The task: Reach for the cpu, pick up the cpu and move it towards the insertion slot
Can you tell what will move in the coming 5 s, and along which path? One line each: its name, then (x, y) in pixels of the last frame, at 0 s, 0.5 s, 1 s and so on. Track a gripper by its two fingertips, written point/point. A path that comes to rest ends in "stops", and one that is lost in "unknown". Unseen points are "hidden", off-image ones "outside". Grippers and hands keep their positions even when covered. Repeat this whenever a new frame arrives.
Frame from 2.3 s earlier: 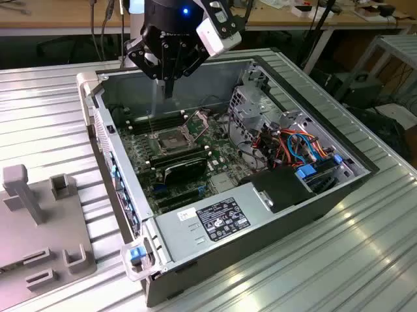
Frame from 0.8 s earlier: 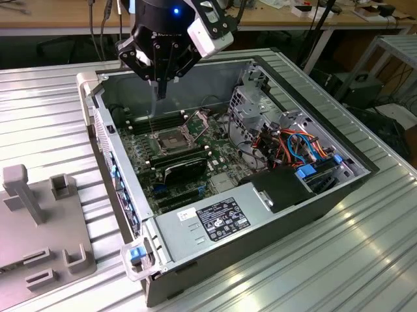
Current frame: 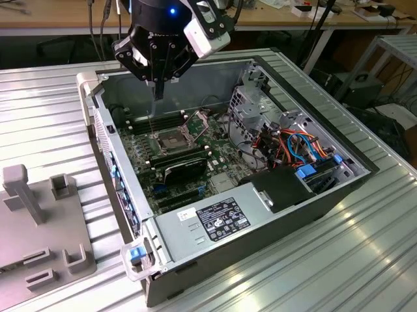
black two-finger gripper: (158, 99)/(161, 99) (156, 100)/(159, 99) (154, 100)/(158, 99) (153, 100)/(156, 99) (151, 100)/(154, 100) (149, 101)/(153, 100) (148, 101)/(151, 100) (146, 101)/(149, 101) (143, 102)/(147, 101) (141, 102)/(145, 101) (139, 102)/(143, 102)

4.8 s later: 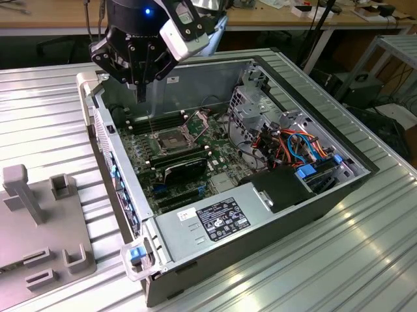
black two-finger gripper: (140, 102)/(144, 101) (137, 102)/(141, 102) (135, 103)/(139, 102) (132, 103)/(136, 103) (130, 104)/(134, 103) (128, 104)/(132, 104) (126, 105)/(130, 104) (124, 105)/(128, 105) (122, 106)/(126, 105) (120, 106)/(124, 106) (118, 107)/(122, 106)

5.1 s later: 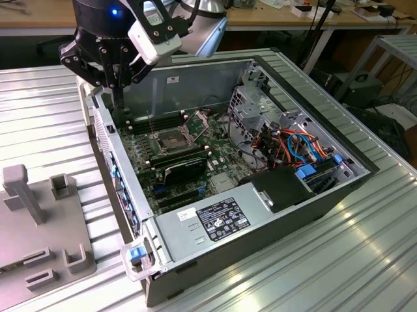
black two-finger gripper: (117, 107)/(121, 107) (116, 107)/(120, 107) (116, 107)/(119, 107) (114, 107)/(118, 107) (112, 108)/(116, 107) (109, 108)/(113, 108) (106, 109)/(110, 108) (104, 109)/(108, 109) (101, 110)/(105, 109) (98, 110)/(103, 110) (96, 111)/(100, 110)

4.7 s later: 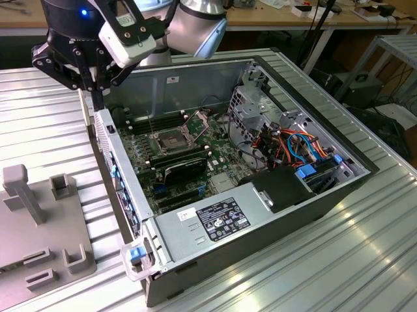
black two-finger gripper: (97, 111)/(102, 110) (95, 111)/(99, 110) (92, 111)/(97, 111) (89, 112)/(94, 111) (87, 113)/(91, 111) (84, 113)/(88, 112) (80, 114)/(85, 113) (76, 114)/(81, 113) (73, 115)/(77, 114) (69, 116)/(74, 114) (66, 117)/(71, 115)

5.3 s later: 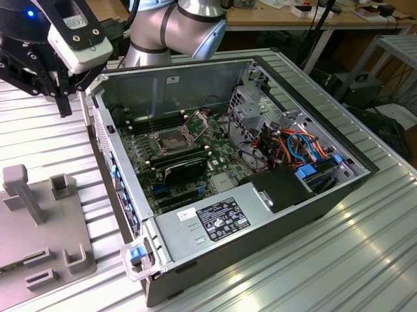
black two-finger gripper: (64, 117)/(69, 116) (61, 118)/(66, 116) (58, 118)/(64, 117) (55, 118)/(61, 117) (52, 119)/(57, 118) (49, 119)/(54, 118) (46, 120)/(52, 118) (45, 120)/(51, 119) (44, 120)/(49, 119) (41, 121)/(46, 119) (39, 121)/(44, 120)

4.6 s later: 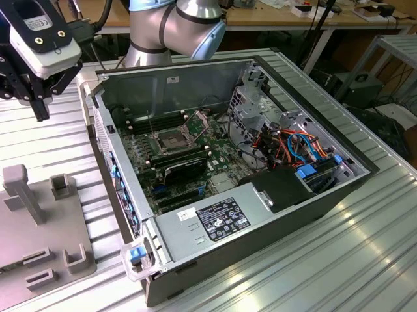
black two-finger gripper: (40, 121)/(46, 120) (39, 121)/(44, 120) (36, 122)/(41, 120) (32, 122)/(37, 121) (30, 123)/(35, 121) (28, 123)/(34, 122) (26, 123)/(32, 122) (23, 124)/(29, 123) (21, 124)/(27, 123) (18, 125)/(23, 123) (15, 125)/(21, 124)

